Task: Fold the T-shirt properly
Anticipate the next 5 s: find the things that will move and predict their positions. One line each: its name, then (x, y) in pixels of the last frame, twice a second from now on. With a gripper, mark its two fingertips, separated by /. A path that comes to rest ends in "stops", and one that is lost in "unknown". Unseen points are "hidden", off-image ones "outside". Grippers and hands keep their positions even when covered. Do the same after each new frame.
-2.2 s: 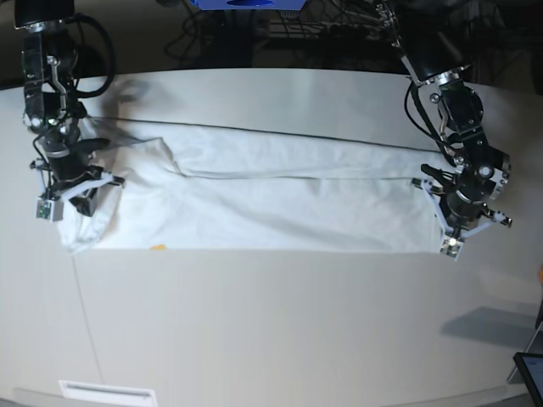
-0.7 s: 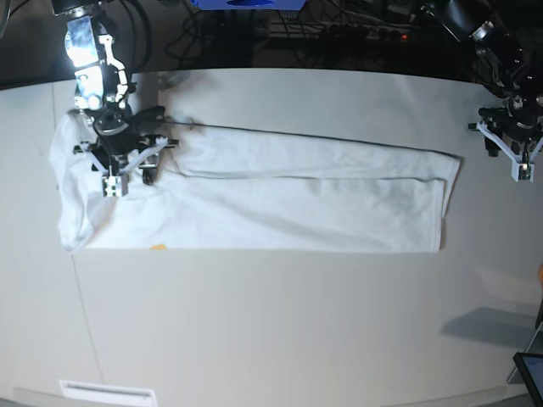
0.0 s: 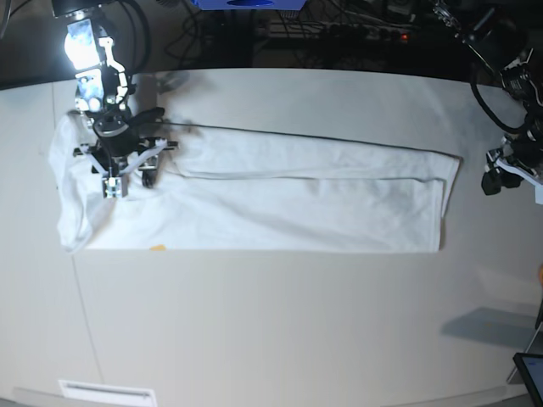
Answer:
white T-shirt: (244, 190) (244, 190) (244, 190) (244, 190) (244, 190) (238, 195) (214, 193) (201, 192) (188, 191) stops
robot's left gripper: (501, 183)/(483, 188) (475, 186)/(457, 191) (451, 189)/(434, 194) (436, 199)/(419, 203) (423, 197)/(422, 197) (404, 219)/(402, 218) (329, 209)/(328, 208) (284, 212)/(282, 211) (251, 206)/(249, 205) (238, 198)/(237, 197) (224, 196)/(222, 194)

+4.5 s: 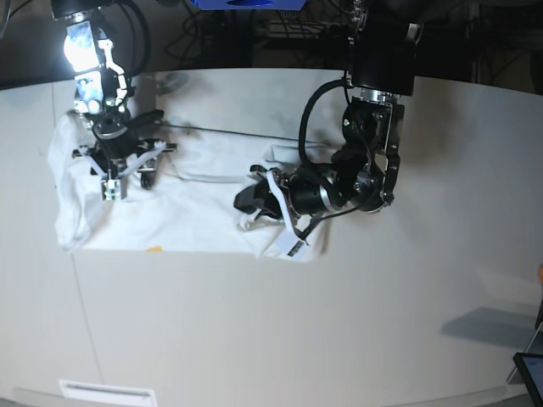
white T-shirt: (186, 191) (184, 191) (185, 191) (185, 191) (187, 191) (195, 189) (201, 188) (210, 189) (220, 191) stops
robot's left gripper: (238, 198)/(237, 197) (224, 196)/(222, 194) (189, 210)/(179, 196) (238, 230)/(237, 229) (258, 191)/(258, 190) (272, 179)/(272, 179) (293, 179)/(293, 179) (303, 182)/(303, 182) (309, 185)/(309, 185) (308, 184)/(308, 184) (305, 185)/(305, 185)
robot's right gripper: (146, 186)/(125, 185) (147, 186)/(125, 185) (147, 185)/(126, 185) (147, 185)/(126, 185) (147, 185)/(126, 185) (148, 189)/(126, 188) (78, 216)/(58, 208) (65, 185)/(51, 176) (98, 181)/(84, 174) (114, 183)/(100, 177) (134, 185)/(119, 180)

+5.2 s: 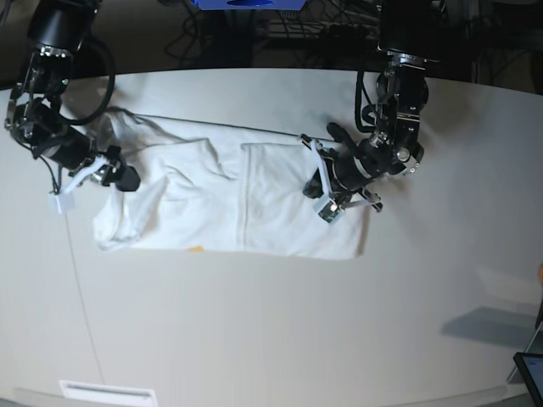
white T-shirt: (225, 189) (252, 187) (252, 187) (253, 187) (255, 186) (231, 190) (206, 194) (203, 198) (213, 201) stops
robot's left gripper: (310, 184)/(310, 184) (379, 206)/(379, 206) (430, 196)/(430, 196) (421, 169)/(421, 169) (394, 180)/(394, 180) (355, 179)/(355, 179) (307, 182)/(307, 182) (285, 185)/(285, 185) (269, 180)/(269, 180) (291, 187)/(291, 187) (324, 186)/(324, 186)
robot's right gripper: (134, 185)/(119, 180) (134, 185)/(119, 180) (142, 183)/(128, 178) (167, 182)/(152, 179) (160, 175)/(158, 174) (139, 178)/(137, 177) (123, 196)/(121, 195) (130, 208)/(127, 207) (184, 209)/(181, 209) (206, 203)/(203, 202) (204, 213)/(201, 212)

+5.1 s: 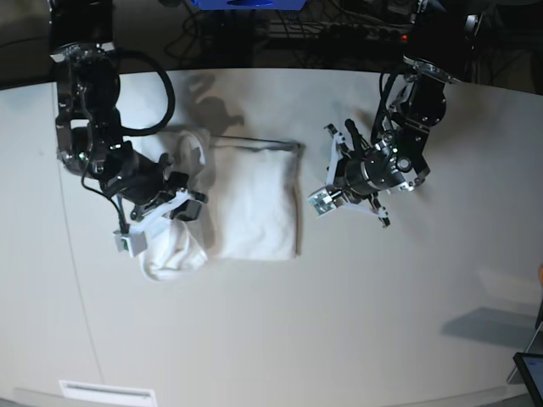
white T-shirt: (216, 200) (226, 200) (231, 200) (237, 199) (246, 197) (254, 195) stops
robot's left gripper: (332, 180)/(332, 180) (365, 166)/(365, 166) (384, 152)/(384, 152) (384, 152)/(384, 152) (384, 152)/(383, 152) (383, 152)/(383, 152) (421, 144)/(420, 144) (425, 140)/(425, 140) (425, 141)/(425, 141) (421, 144)/(421, 144) (421, 145)/(421, 145)
robot's right gripper: (197, 214)/(194, 213) (215, 211)/(211, 211) (241, 213)/(238, 213) (257, 201)/(253, 201) (275, 202)/(271, 202) (325, 208)/(298, 215) (219, 237)/(217, 237) (228, 223)/(227, 223) (270, 220)/(269, 221) (301, 213)/(301, 213) (257, 172)/(256, 172)

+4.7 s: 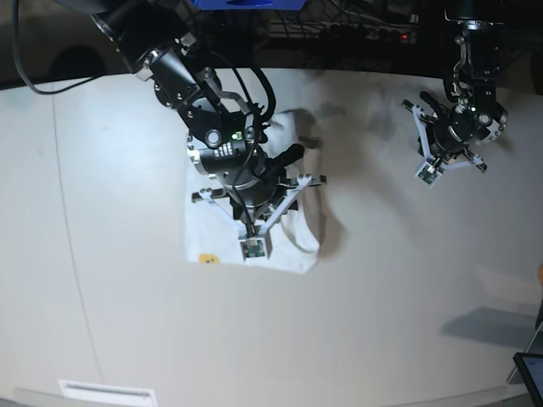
white T-shirt: (254, 196) (254, 196) (254, 196) (254, 196) (255, 196) (260, 191) (266, 187) (267, 186) (267, 186) (276, 195) (286, 216)
robot's left gripper: (421, 145)/(421, 145) (421, 145)/(421, 145) (421, 145)/(420, 145) (420, 145)/(420, 145) (419, 147)/(419, 147) (417, 148)/(417, 148) (404, 159)/(404, 159) (342, 155)/(342, 155) (285, 167)/(285, 167) (313, 153)/(313, 153) (354, 213)/(354, 213)
robot's right gripper: (276, 218)/(275, 218) (262, 159)/(261, 159) (294, 152)/(293, 152) (318, 146)/(317, 146) (271, 168)/(270, 168) (303, 156)/(303, 157) (265, 204)/(264, 204) (180, 196)/(179, 196) (164, 181)/(163, 181) (115, 184)/(114, 184) (118, 177)/(117, 177)

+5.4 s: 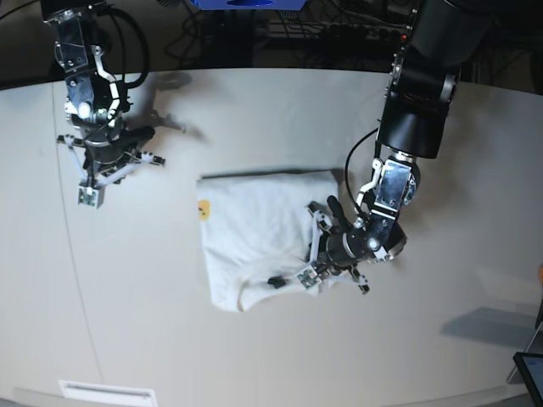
white T-shirt: (267, 236) (227, 216) (230, 216) (230, 216) (230, 216) (230, 216) (229, 215) (229, 213) (236, 213) stops
robot's left gripper: (315, 248)/(315, 248) (267, 239)/(267, 239) (269, 241)/(268, 241) (261, 225)/(261, 225) (255, 181)/(255, 181) (242, 168)/(242, 168) (236, 183)/(236, 183) (251, 177)/(251, 177) (268, 178)/(268, 177) (285, 181)/(285, 181) (321, 215)/(321, 215)
robot's right gripper: (118, 180)/(117, 179) (116, 189)/(116, 189) (127, 195)/(126, 195) (160, 191)/(159, 191) (170, 188)/(170, 188) (182, 183)/(181, 183) (200, 187)/(199, 187) (199, 179)/(198, 179) (174, 185)/(173, 185) (170, 184)/(169, 184) (173, 198)/(173, 198)

